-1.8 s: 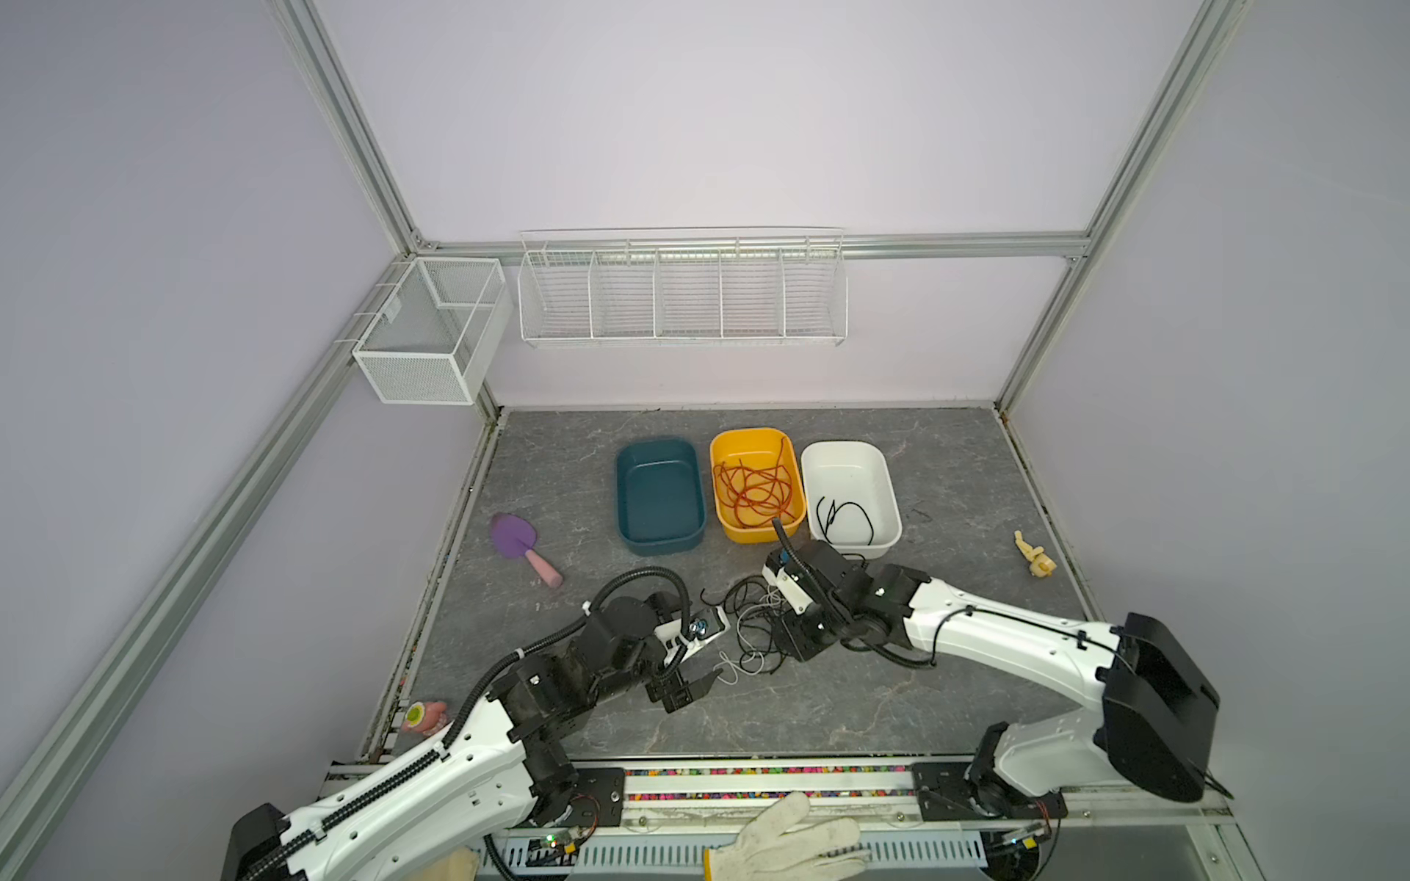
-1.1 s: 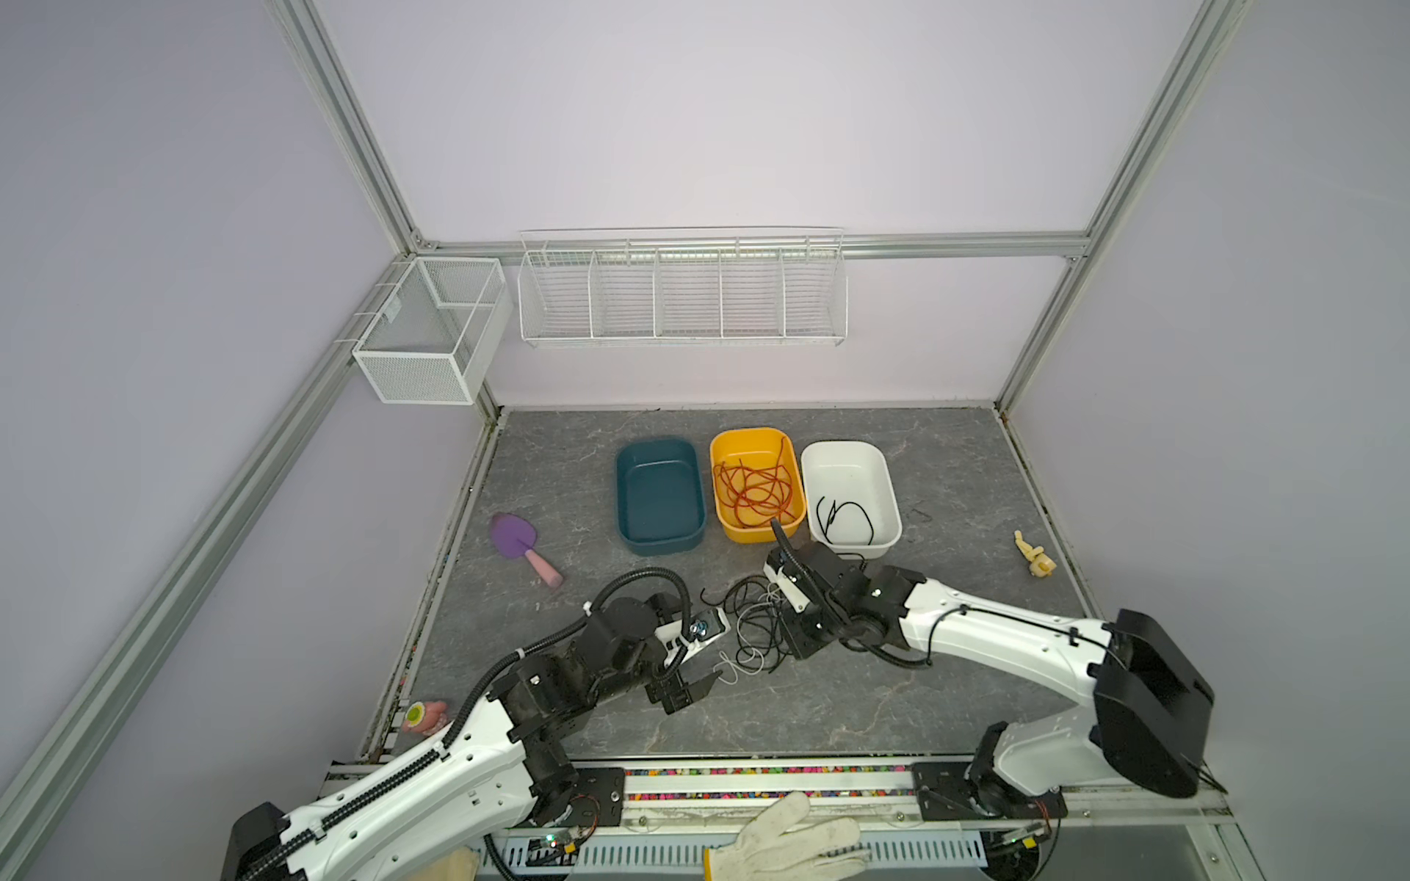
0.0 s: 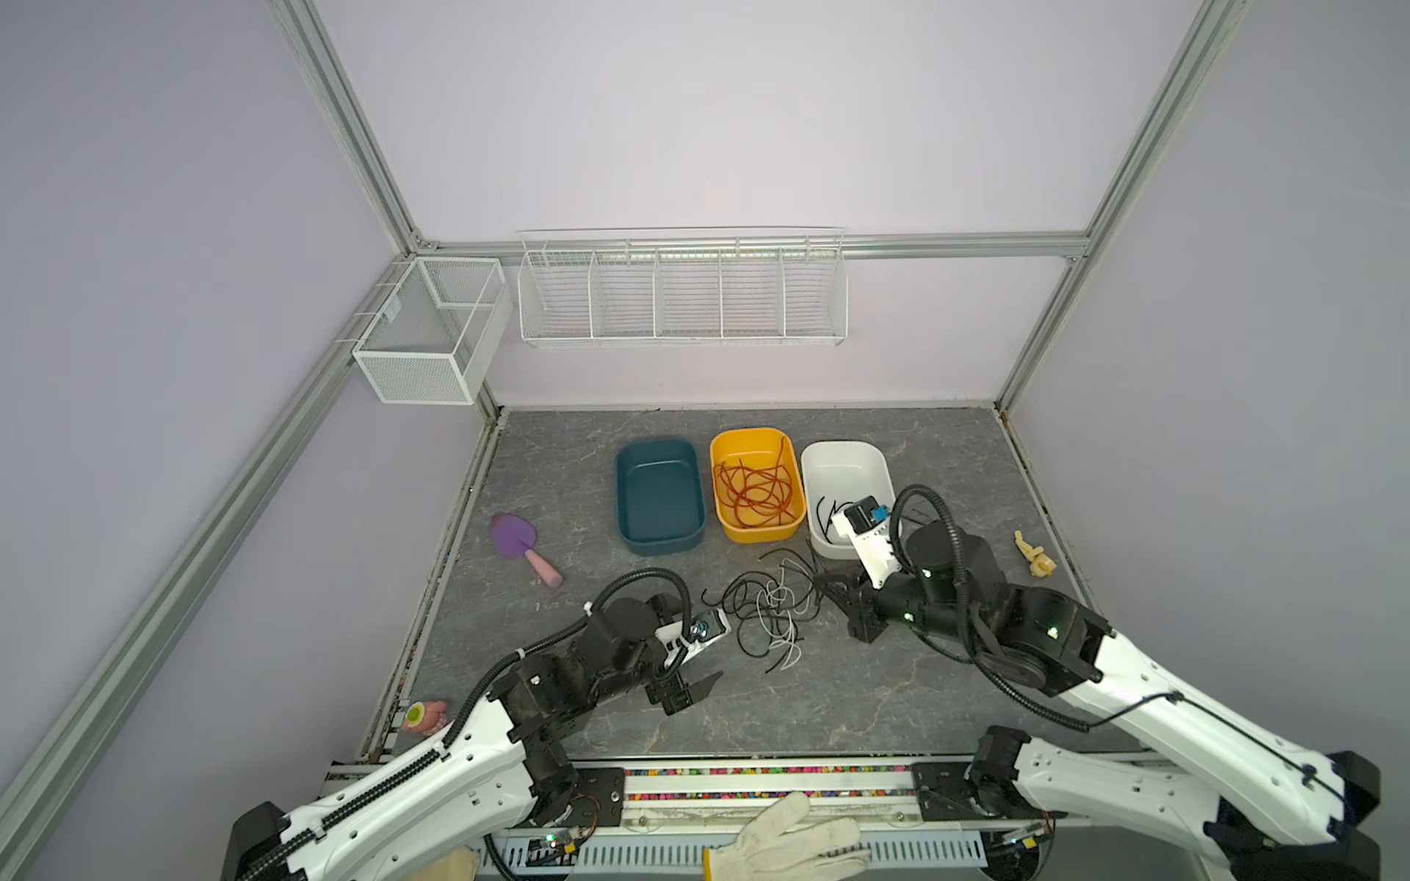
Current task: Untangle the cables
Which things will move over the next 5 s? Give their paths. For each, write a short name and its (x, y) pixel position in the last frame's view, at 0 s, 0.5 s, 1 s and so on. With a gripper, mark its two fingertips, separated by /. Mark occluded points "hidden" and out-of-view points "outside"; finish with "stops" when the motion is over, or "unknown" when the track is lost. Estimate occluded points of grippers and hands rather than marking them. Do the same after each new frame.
black cable: (778, 584) (781, 573) (784, 562) (787, 552) (789, 548) (798, 546) (807, 543) (822, 533) (838, 523) (850, 520) (850, 509)
robot's left gripper: (691, 609)/(718, 672) (713, 608)/(736, 676) (743, 604)/(761, 670) (761, 596)/(776, 641) (772, 600)/(781, 624) (776, 609)/(778, 616) (775, 614)/(777, 616) (774, 633)/(774, 635) (756, 651)/(757, 654) (750, 655)/(751, 657) (765, 641)/(766, 643)
robot's right gripper: (815, 581)/(817, 579) (807, 560)/(809, 559) (806, 549)/(808, 548) (809, 547)/(811, 546) (811, 544)/(812, 543) (812, 542)/(814, 540) (819, 540)/(820, 539) (841, 528)/(844, 527) (859, 516)/(862, 516) (875, 511)/(877, 511) (878, 482)/(880, 483)

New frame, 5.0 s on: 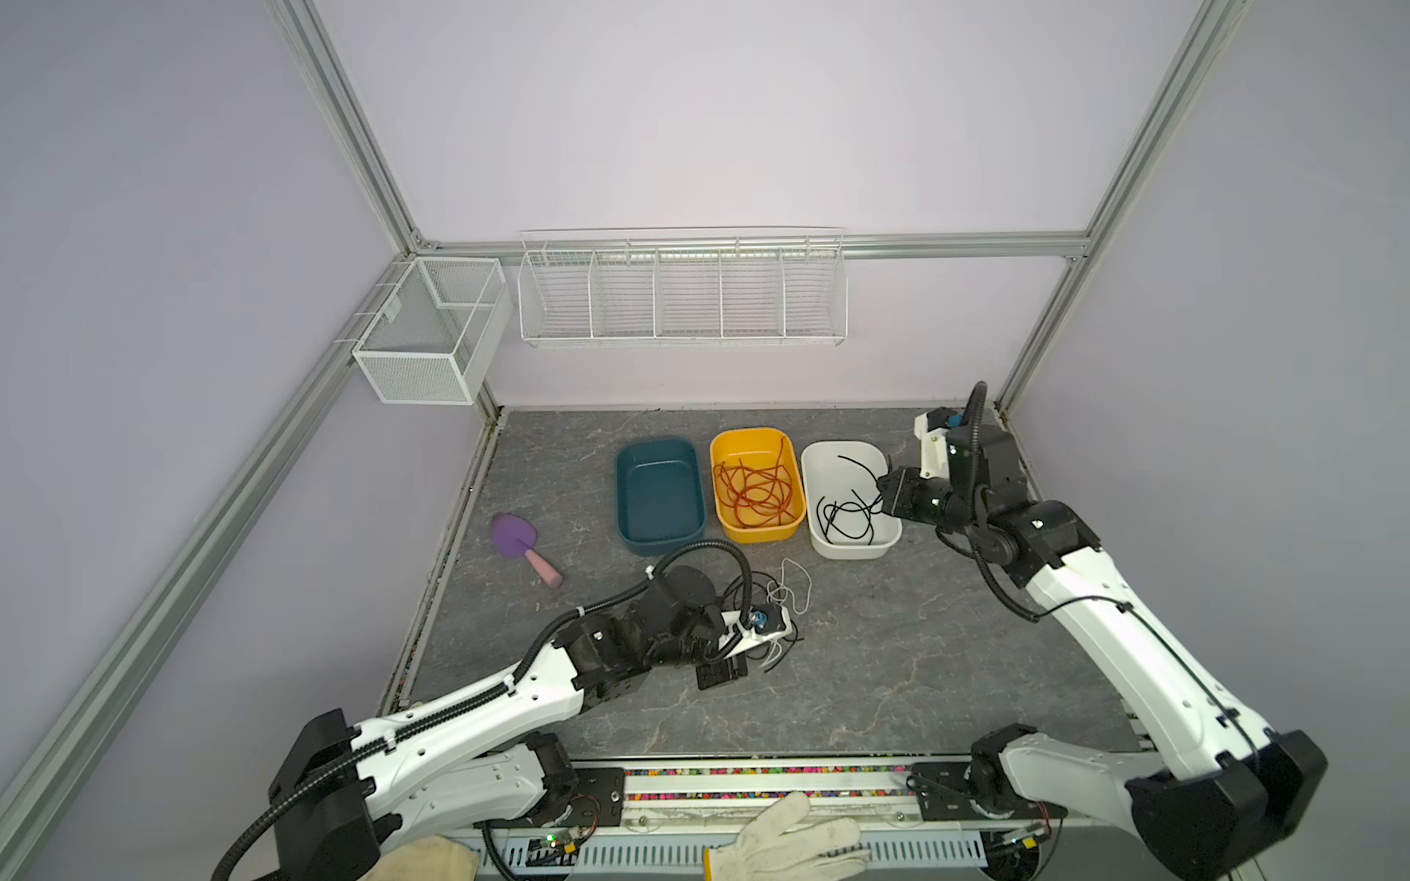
robot's left gripper: (765, 641)/(766, 643) (756, 635)/(756, 637) (750, 620)/(753, 633) (741, 584)/(759, 645) (715, 573)/(752, 629) (690, 580)/(746, 607) (688, 601)/(746, 612) (679, 612)/(733, 613) (685, 607)/(729, 605) (692, 609)/(717, 608) (694, 604)/(715, 603)
robot's right gripper: (878, 482)/(880, 483) (869, 478)/(871, 479) (858, 494)/(860, 495) (853, 504)/(855, 505) (848, 514)/(855, 517) (846, 516)/(865, 524) (829, 518)/(876, 528) (824, 559)/(864, 560) (806, 586)/(844, 579) (803, 588)/(841, 580) (796, 596)/(834, 586)

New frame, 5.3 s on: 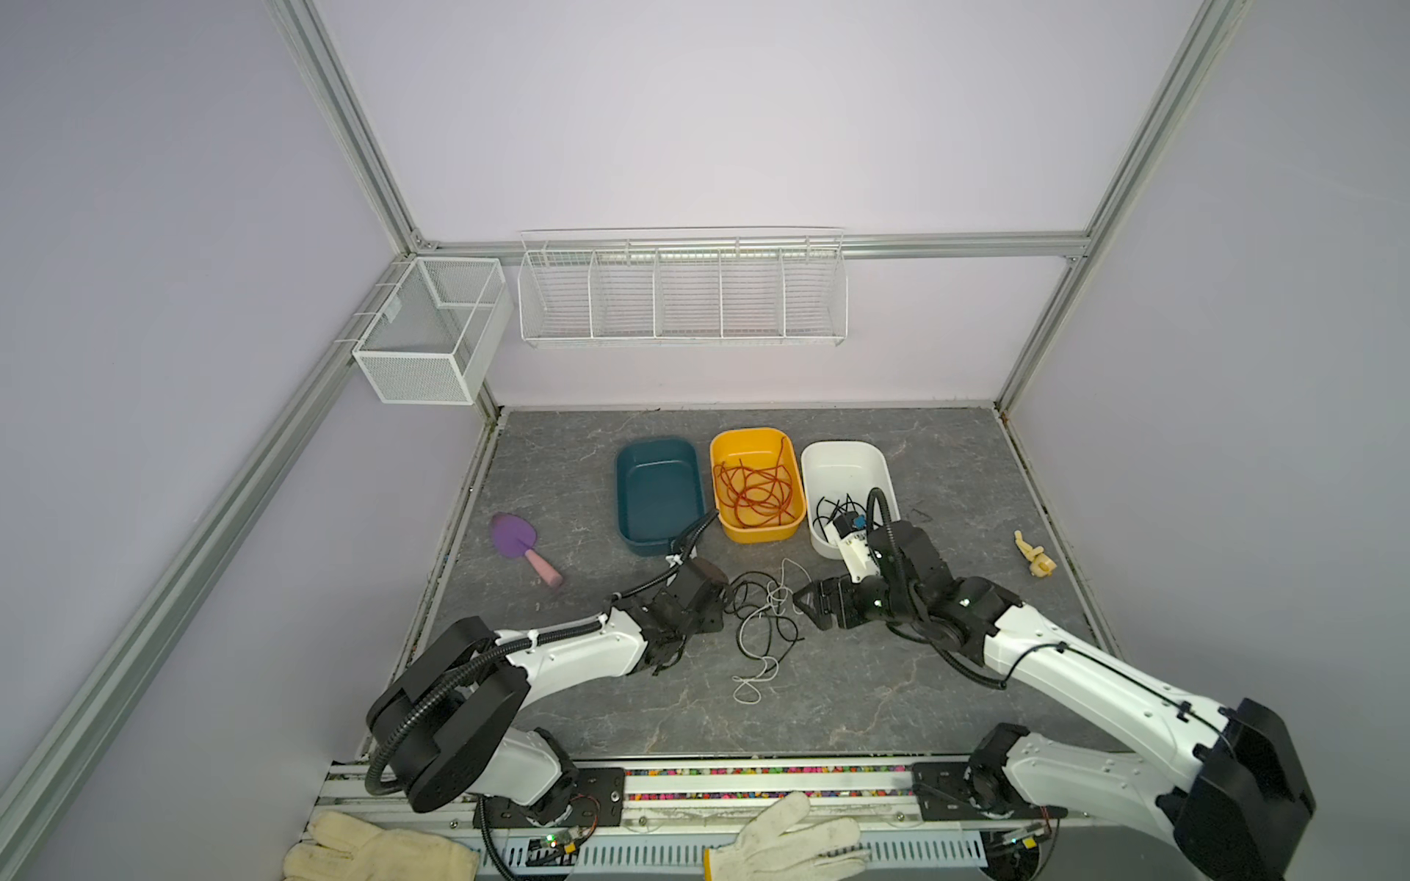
black cable: (756, 606) (756, 606) (756, 606) (754, 602) (748, 593) (745, 584) (747, 563) (743, 539) (732, 515) (720, 493) (736, 498)
white cable: (767, 632) (767, 632) (767, 632) (765, 636) (758, 642) (748, 651) (749, 652) (749, 652) (745, 648) stops
robot's left gripper: (694, 600)/(710, 599) (705, 595)/(711, 594) (711, 594)/(713, 594) (717, 589)/(719, 589) (704, 583)/(706, 583) (706, 557)/(708, 557) (702, 532)/(704, 532) (687, 504)/(689, 504) (664, 477)/(665, 477) (634, 458)/(636, 458) (677, 461)/(679, 461)
robot's right gripper: (794, 599)/(832, 588) (790, 606)/(827, 593) (785, 611)/(822, 597) (777, 615)/(814, 600) (772, 620)/(809, 603) (769, 620)/(808, 601) (768, 614)/(802, 596) (756, 634)/(786, 609) (756, 631)/(778, 613) (760, 624)/(783, 607) (775, 615)/(815, 587)

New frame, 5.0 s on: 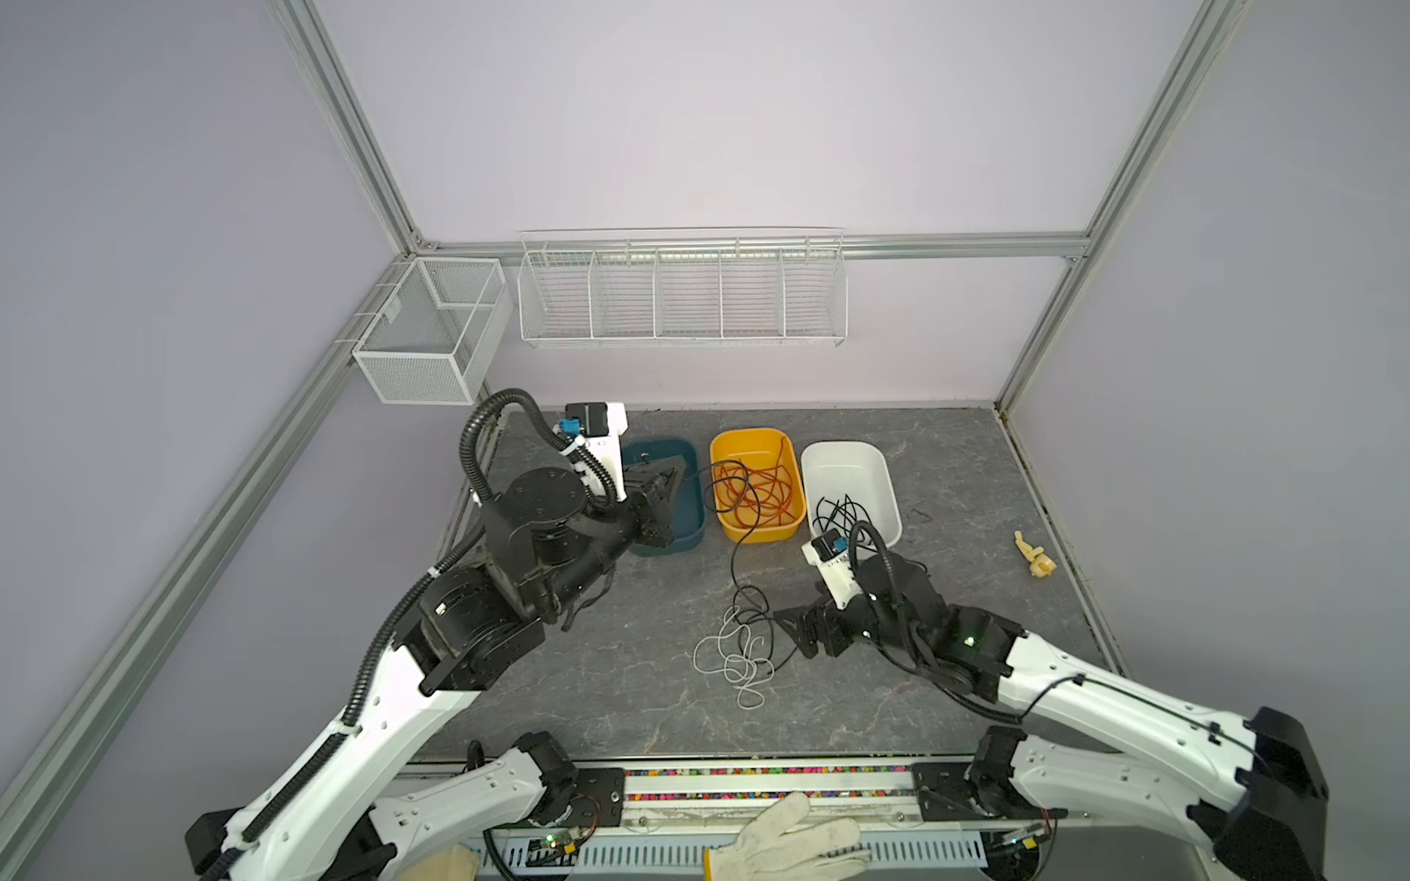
black cable: (736, 498) (798, 461) (849, 436) (851, 455) (852, 478) (850, 504) stops
robot's left gripper: (677, 461)/(679, 461) (760, 393)/(762, 393) (841, 372)/(843, 372) (853, 401)/(855, 402) (845, 432)/(847, 432) (853, 479)/(854, 479) (847, 496)/(848, 497) (844, 502)/(847, 504) (844, 488)/(859, 495) (835, 482)/(859, 494) (834, 456)/(862, 469)
robot's right gripper: (775, 615)/(815, 587) (846, 574)/(894, 563) (931, 566)/(980, 577) (934, 569)/(983, 580) (890, 573)/(940, 576) (869, 575)/(916, 576) (866, 574)/(910, 579) stops

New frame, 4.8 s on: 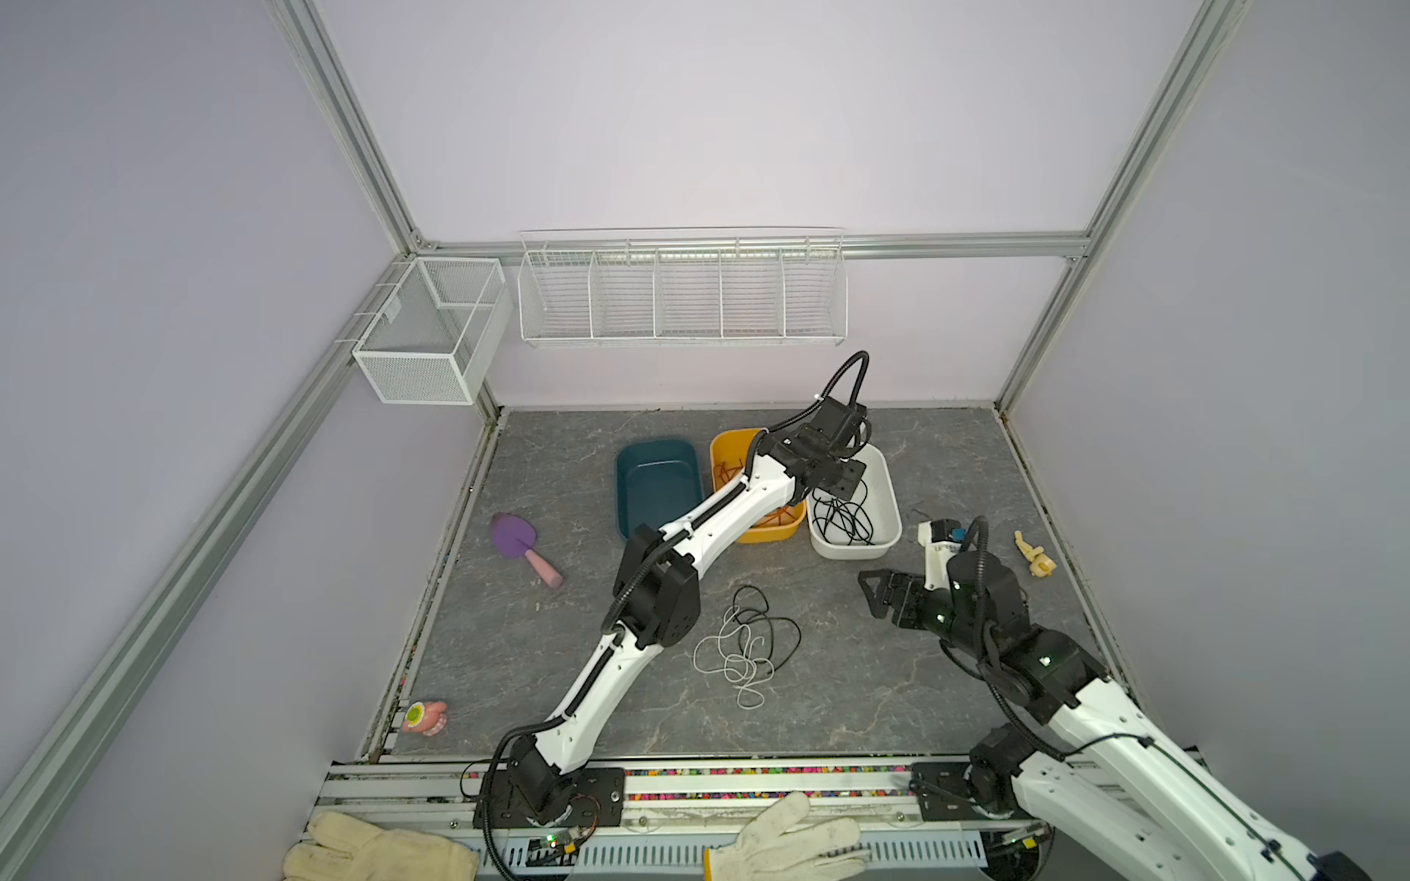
robot's left gripper: (834, 468)/(862, 482) (815, 425)/(848, 439) (763, 431)/(804, 458) (717, 534)/(760, 581) (673, 581)/(715, 629) (676, 597)/(714, 649) stops
robot's right gripper: (860, 576)/(902, 582) (859, 576)/(900, 582) (832, 585)/(870, 590) (813, 591)/(851, 594) (788, 625)/(828, 620) (787, 644)/(819, 639) (784, 652)/(809, 648) (781, 656)/(801, 653) (784, 656)/(796, 654) (788, 651)/(792, 650) (811, 629)/(813, 628)

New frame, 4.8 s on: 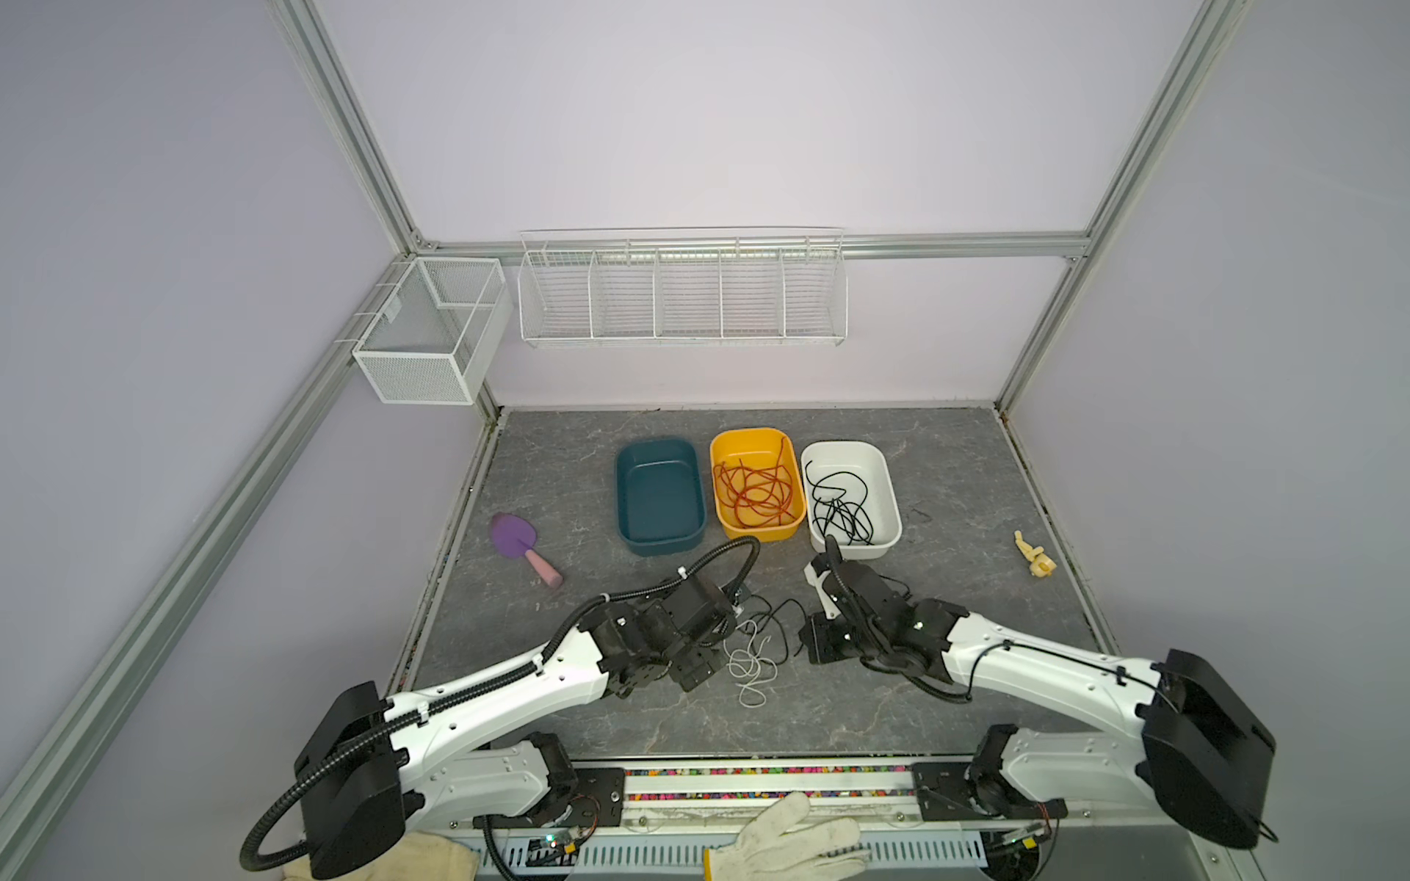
black cable: (771, 626) (804, 608) (828, 586) (838, 557) (838, 532) stops
white cable: (751, 661) (777, 659) (798, 657) (810, 649) (816, 638) stops
robot's left gripper: (673, 598)/(707, 652) (674, 599)/(708, 653) (674, 599)/(707, 653) (676, 601)/(709, 655) (692, 611)/(718, 675) (720, 587)/(746, 654) (754, 564)/(786, 631) (781, 566)/(804, 611) (790, 579)/(801, 600) (793, 590)/(796, 598) (791, 598)/(792, 600)
robot's right gripper: (800, 636)/(802, 636) (831, 617)/(833, 617) (849, 601)/(851, 600) (859, 578)/(861, 578) (867, 545)/(868, 544) (848, 550)/(849, 549) stops

